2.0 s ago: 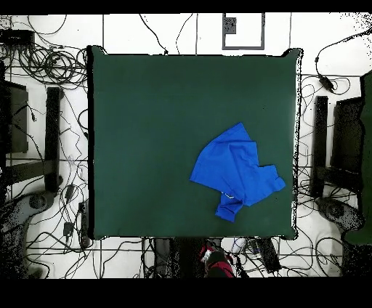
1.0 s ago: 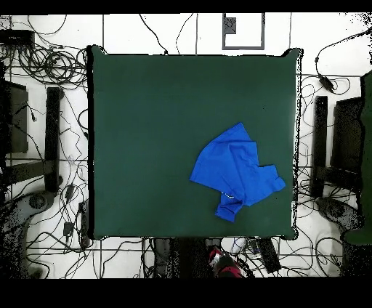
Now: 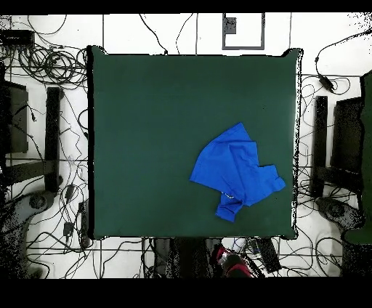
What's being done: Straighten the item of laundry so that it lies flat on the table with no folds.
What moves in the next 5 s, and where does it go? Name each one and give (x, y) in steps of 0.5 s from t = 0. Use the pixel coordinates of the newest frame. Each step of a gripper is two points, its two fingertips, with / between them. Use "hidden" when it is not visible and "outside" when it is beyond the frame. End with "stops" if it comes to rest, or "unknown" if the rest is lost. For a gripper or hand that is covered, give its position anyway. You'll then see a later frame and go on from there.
gripper: (219, 244)/(228, 249) (221, 243)/(229, 248) (218, 242)/(226, 246) (220, 241)/(228, 245) (225, 242)/(233, 246) (229, 241)/(238, 246) (231, 236)/(239, 240) (225, 235)/(233, 238) (224, 234)/(232, 238) (235, 232)/(243, 236) (244, 236)/(253, 240)

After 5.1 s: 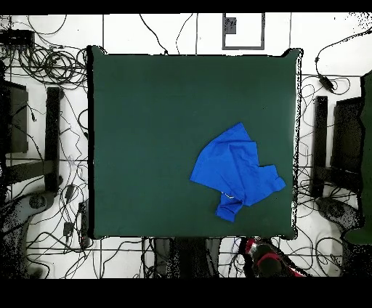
gripper: (245, 236)/(254, 240) (250, 230)/(260, 235) (251, 230)/(261, 235) (248, 228)/(257, 233) (242, 224)/(252, 228) (240, 222)/(250, 227) (233, 222)/(243, 226) (225, 223)/(235, 226) (220, 223)/(230, 226) (217, 224)/(226, 227) (217, 224)/(226, 227)

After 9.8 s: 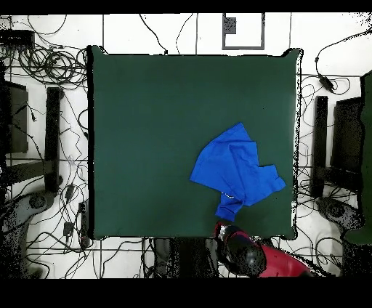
gripper: (218, 222)/(227, 225) (219, 219)/(229, 222) (221, 218)/(231, 221) (234, 218)/(244, 222) (241, 217)/(251, 222) (240, 217)/(250, 222) (238, 214)/(248, 218) (238, 205)/(248, 210) (238, 201)/(248, 206) (232, 203)/(242, 208) (222, 205)/(231, 209)

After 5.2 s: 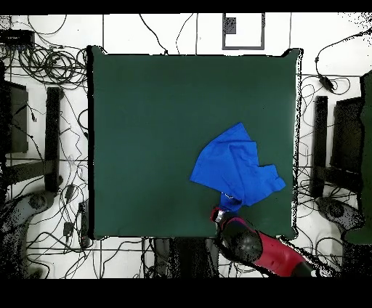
blue T-shirt: (234, 171) (233, 171) (233, 171) (233, 171) (235, 171) (237, 171) (236, 171) (235, 171) (227, 175) (221, 179) (220, 179)
gripper: (218, 206)/(227, 210) (216, 210)/(216, 210) (216, 210)/(216, 210) (217, 210)/(217, 210) (226, 210)/(226, 210) (232, 210)/(232, 210) (231, 210)/(231, 210) (223, 210)/(223, 210) (213, 212)/(213, 212) (203, 217)/(203, 217) (198, 215)/(198, 215)

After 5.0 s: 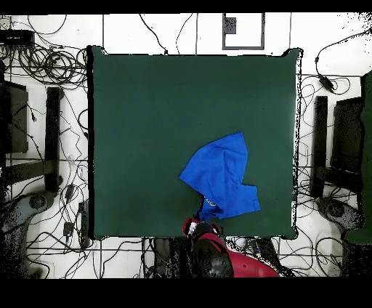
gripper: (198, 215)/(198, 215) (193, 215)/(193, 215) (188, 216)/(188, 216) (181, 212)/(192, 215) (182, 210)/(193, 213) (180, 210)/(191, 212) (189, 209)/(199, 212) (195, 208)/(205, 212) (184, 207)/(194, 209) (182, 200)/(193, 202) (185, 183)/(196, 185)

